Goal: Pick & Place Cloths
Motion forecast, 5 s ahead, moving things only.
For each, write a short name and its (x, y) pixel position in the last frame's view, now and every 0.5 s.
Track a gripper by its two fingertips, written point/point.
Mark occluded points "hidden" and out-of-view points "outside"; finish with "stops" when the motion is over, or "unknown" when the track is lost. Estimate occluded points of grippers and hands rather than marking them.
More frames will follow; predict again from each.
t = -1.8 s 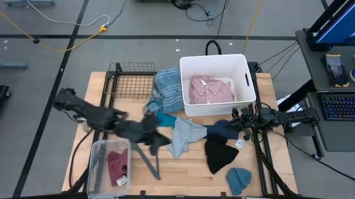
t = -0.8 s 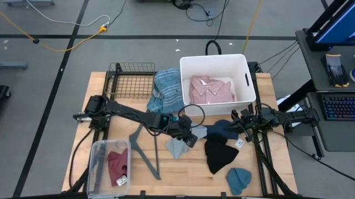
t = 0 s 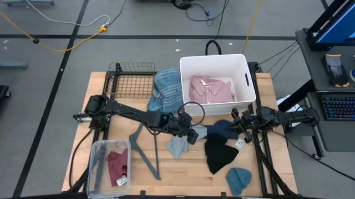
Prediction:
light gray cloth: (184, 136) (184, 136) (184, 136) (185, 136) (187, 137) (189, 137) (197, 145) (205, 154) (200, 159) (195, 164) (169, 181)
robot's left gripper: (191, 130)/(197, 135) (187, 135)/(193, 141) (182, 132)/(189, 138) (181, 133)/(188, 139) (186, 137)/(187, 138) (192, 138)/(193, 138) (191, 132)/(191, 132) (190, 155)/(190, 155) (172, 174)/(171, 174) (188, 162)/(188, 162) (170, 177)/(170, 177)

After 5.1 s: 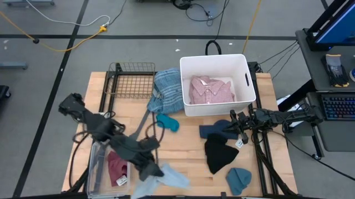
light gray cloth: (161, 181) (118, 165) (113, 169) (108, 173) (110, 173) (113, 171) stops
robot's left gripper: (163, 175)/(163, 175) (125, 159)/(125, 159) (113, 173)/(113, 173) (113, 168)/(113, 168) (116, 158)/(116, 158) (115, 159)/(117, 159) (112, 165)/(120, 167) (136, 154)/(140, 155) (171, 149)/(171, 149) (185, 147)/(185, 147) (184, 147)/(184, 147)
robot's right gripper: (223, 131)/(223, 131) (223, 131)/(223, 131) (223, 131)/(223, 131) (223, 131)/(223, 131) (223, 131)/(223, 131) (223, 131)/(223, 131) (223, 131)/(223, 131) (223, 131)/(223, 131) (223, 131)/(223, 130) (227, 134)/(227, 134) (232, 136)/(232, 136)

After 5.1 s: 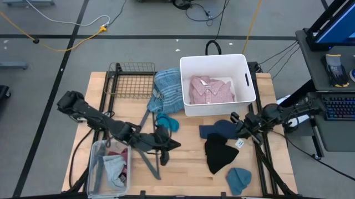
black cloth with tag: (220, 153) (220, 153) (220, 153) (220, 153) (220, 153) (220, 153) (220, 153) (219, 153) (218, 155) (215, 156) (210, 151)
robot's left gripper: (181, 145)/(181, 145) (166, 136)/(166, 136) (155, 133)/(155, 133) (151, 133)/(150, 133) (150, 133)/(150, 134) (150, 133)/(150, 134) (150, 133)/(150, 134) (150, 133)/(150, 134) (150, 133)/(150, 133) (151, 132)/(151, 133) (153, 130)/(152, 131)
robot's right gripper: (232, 138)/(232, 138) (226, 151)/(226, 151) (223, 158)/(223, 158) (224, 157)/(224, 155) (229, 162)/(229, 155) (232, 160)/(233, 153) (229, 160)/(231, 154) (230, 156)/(231, 153) (228, 164)/(228, 164) (220, 166)/(220, 166) (219, 145)/(219, 145)

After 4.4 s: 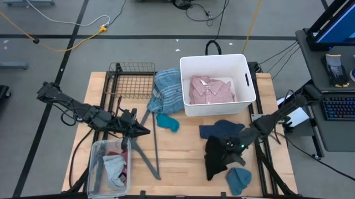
black cloth with tag: (216, 157) (211, 152) (207, 147) (202, 142) (202, 143) (202, 145) (202, 146) (201, 147) (200, 147) (200, 148) (189, 145)
robot's left gripper: (151, 132)/(151, 133) (151, 131)/(151, 132) (161, 128)/(161, 130) (172, 124)/(171, 133) (190, 136)/(189, 147) (201, 138)/(199, 149) (205, 136)/(203, 147) (204, 140)/(203, 143) (203, 145)/(203, 145) (202, 148)/(202, 148) (189, 143)/(189, 143)
robot's right gripper: (221, 166)/(221, 166) (219, 150)/(219, 150) (220, 136)/(220, 136) (214, 138)/(214, 138) (210, 138)/(210, 138) (208, 140)/(208, 140) (202, 137)/(202, 137) (199, 136)/(199, 136) (201, 137)/(200, 137) (203, 138)/(202, 138) (207, 139)/(204, 139)

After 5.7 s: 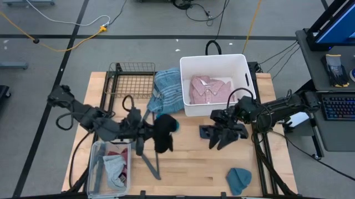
black cloth with tag: (164, 133) (149, 139) (133, 134) (113, 146) (110, 156) (108, 166) (112, 170) stops
robot's left gripper: (163, 130)/(163, 130) (148, 134)/(148, 134) (131, 128)/(131, 128) (114, 141)/(114, 141) (108, 156)/(108, 156) (110, 168)/(110, 168) (109, 163)/(109, 163) (114, 164)/(114, 165) (112, 167)/(119, 172) (104, 168)/(112, 172) (133, 147)/(136, 152)
robot's right gripper: (217, 148)/(210, 148) (219, 147)/(213, 146) (202, 138)/(202, 138) (196, 129)/(196, 129) (200, 128)/(200, 128) (201, 130)/(201, 130) (203, 134)/(203, 134) stops

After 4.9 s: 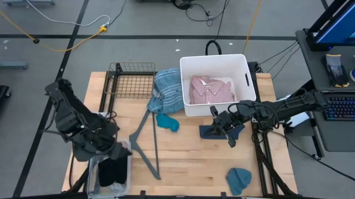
robot's left gripper: (128, 151)/(132, 154) (148, 114)/(151, 123) (154, 99)/(159, 109) (167, 103)/(171, 114) (168, 104)/(172, 114) (168, 104)/(172, 114) (169, 106)/(172, 117) stops
robot's right gripper: (203, 135)/(203, 134) (204, 135)/(204, 135) (214, 144)/(213, 144) (221, 153)/(221, 152) (236, 160)/(236, 160) (245, 172)/(245, 172) (247, 177)/(245, 172) (243, 178)/(239, 171) (240, 174)/(237, 168) (239, 172)/(237, 169) (237, 167)/(237, 167)

